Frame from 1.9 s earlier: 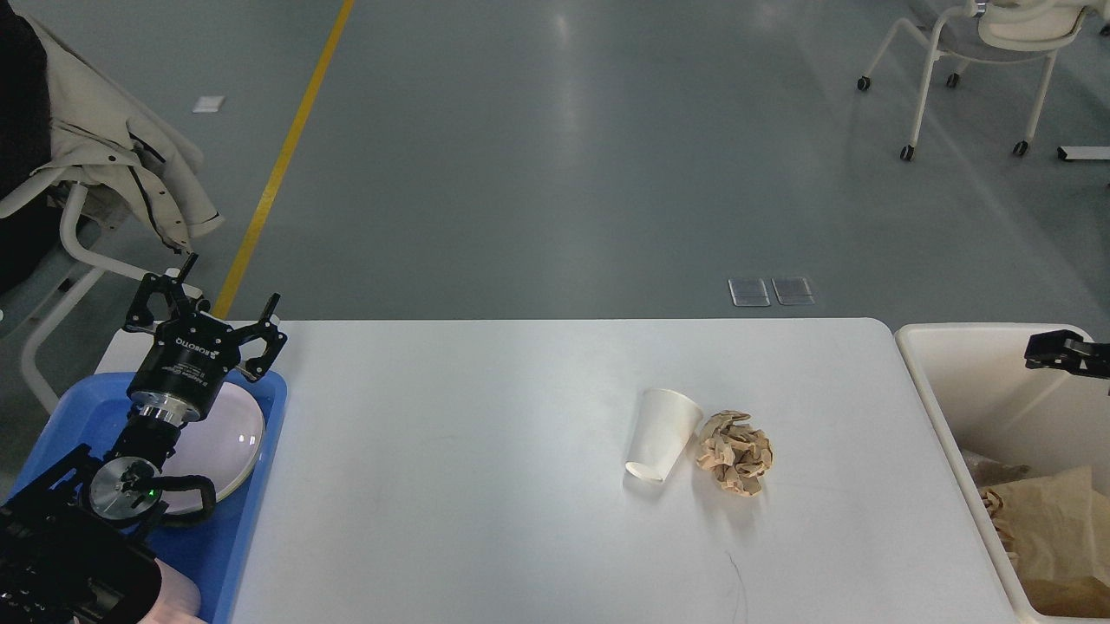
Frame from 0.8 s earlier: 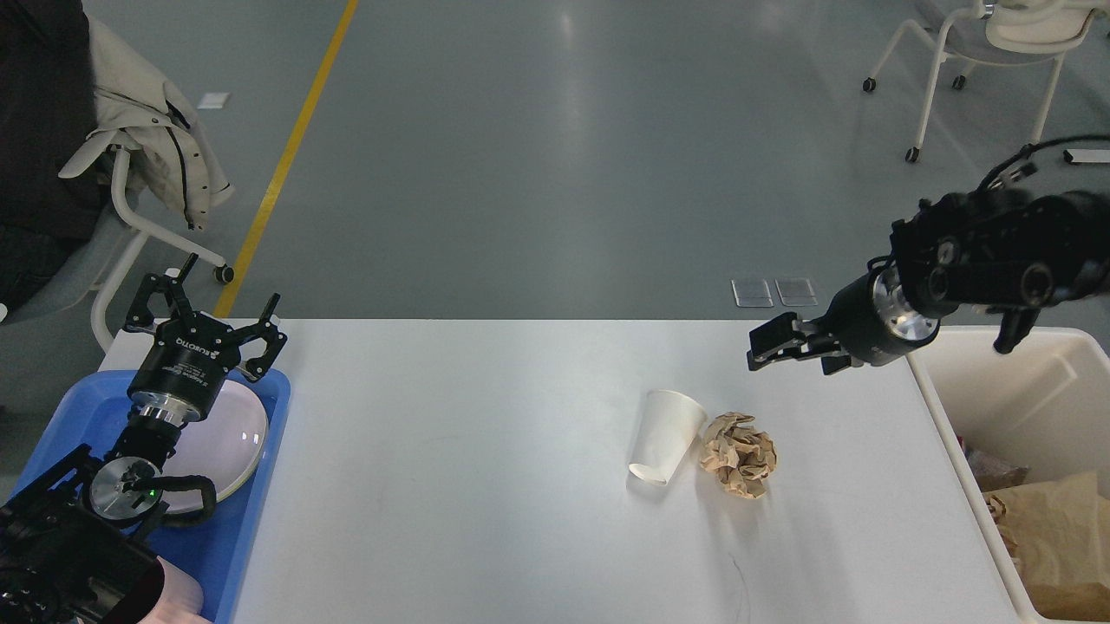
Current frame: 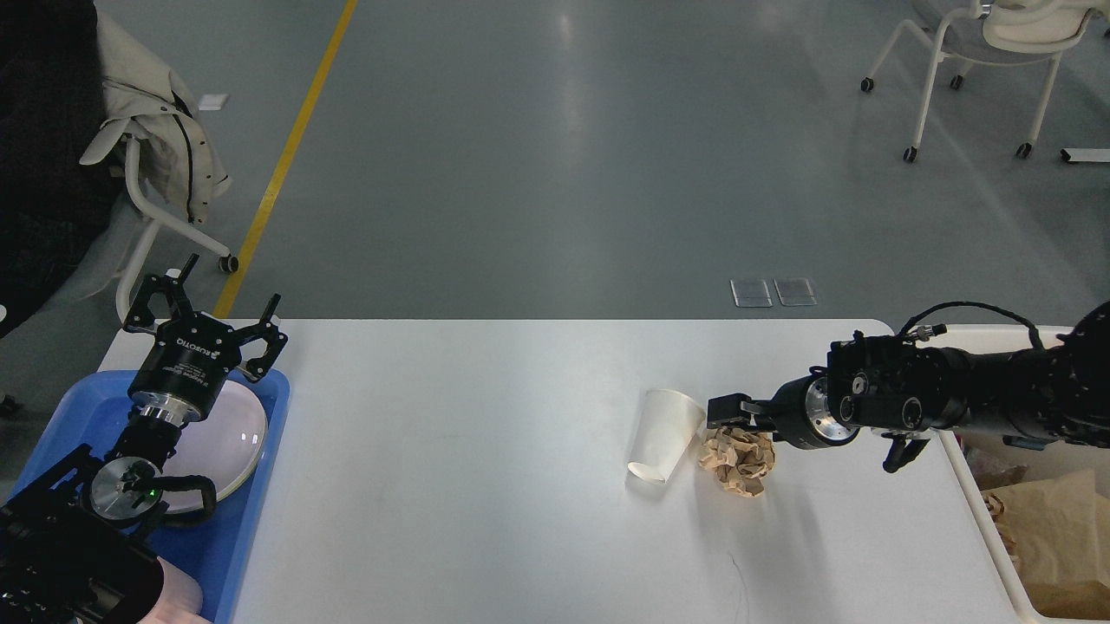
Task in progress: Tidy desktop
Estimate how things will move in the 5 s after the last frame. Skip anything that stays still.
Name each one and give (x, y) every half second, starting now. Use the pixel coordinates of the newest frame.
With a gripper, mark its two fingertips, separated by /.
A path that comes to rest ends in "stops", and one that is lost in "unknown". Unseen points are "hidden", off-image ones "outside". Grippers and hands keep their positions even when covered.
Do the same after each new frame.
crumpled brown paper ball: (737, 456) (763, 461) (767, 468) (785, 449) (876, 267) (963, 136) (1081, 260) (1067, 423) (1011, 476) (978, 467) (970, 463)
right gripper: (709, 419)/(765, 437) (721, 430)/(774, 449) (728, 438)/(756, 451) (756, 413)/(775, 427) (837, 232)/(861, 233) (901, 101)/(942, 98) outside (1035, 380)/(1053, 393) (999, 369)/(1045, 396) (935, 271)/(1012, 291) (797, 242)/(888, 253)

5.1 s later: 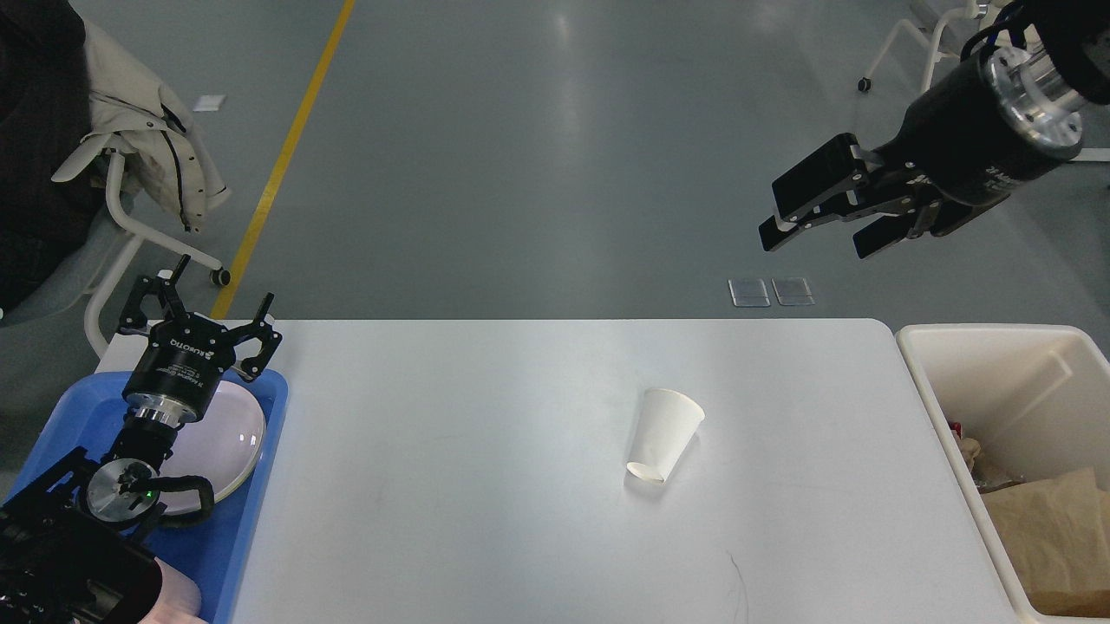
white paper cup: (664, 433) (664, 433) (664, 433) (664, 433) (687, 404) (718, 366) (801, 268) (898, 144) (997, 204) (1087, 426) hidden
right gripper: (765, 241)/(858, 250) (717, 308)/(797, 320) (676, 361)/(747, 378) (636, 413)/(696, 435) (662, 388)/(700, 405) (696, 350)/(718, 366) (782, 251)/(796, 267) (882, 126)/(894, 145) (974, 191)/(989, 208) (1049, 418)/(1071, 428) (1021, 416)/(1064, 433)

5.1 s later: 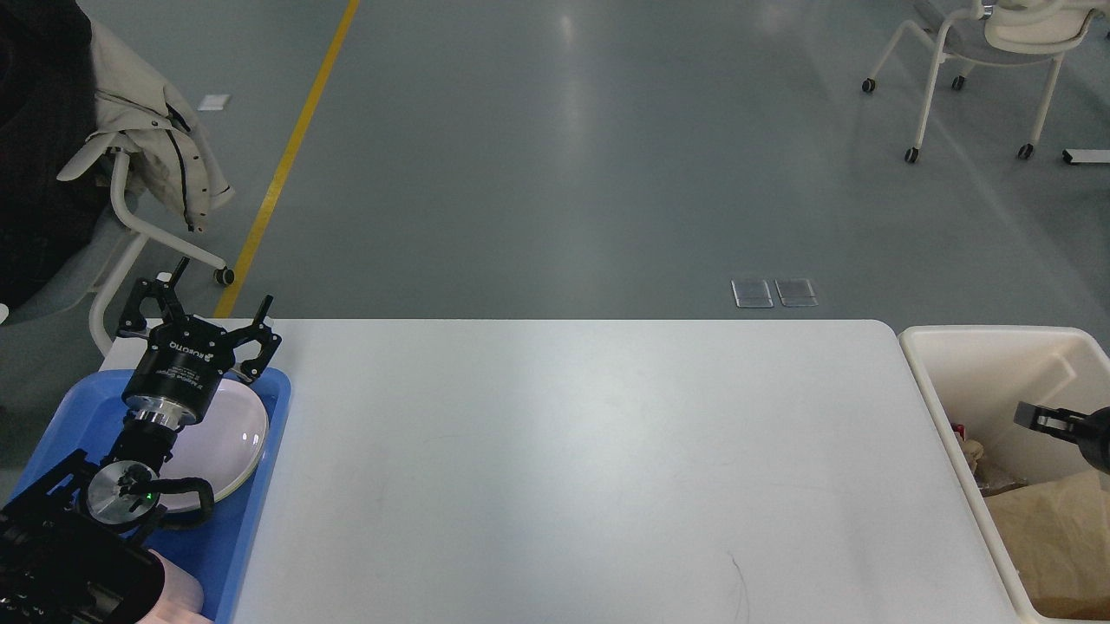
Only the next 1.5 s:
right gripper: (1016, 416)/(1063, 433) (1020, 213)/(1096, 257) outside (839, 176)/(928, 153)

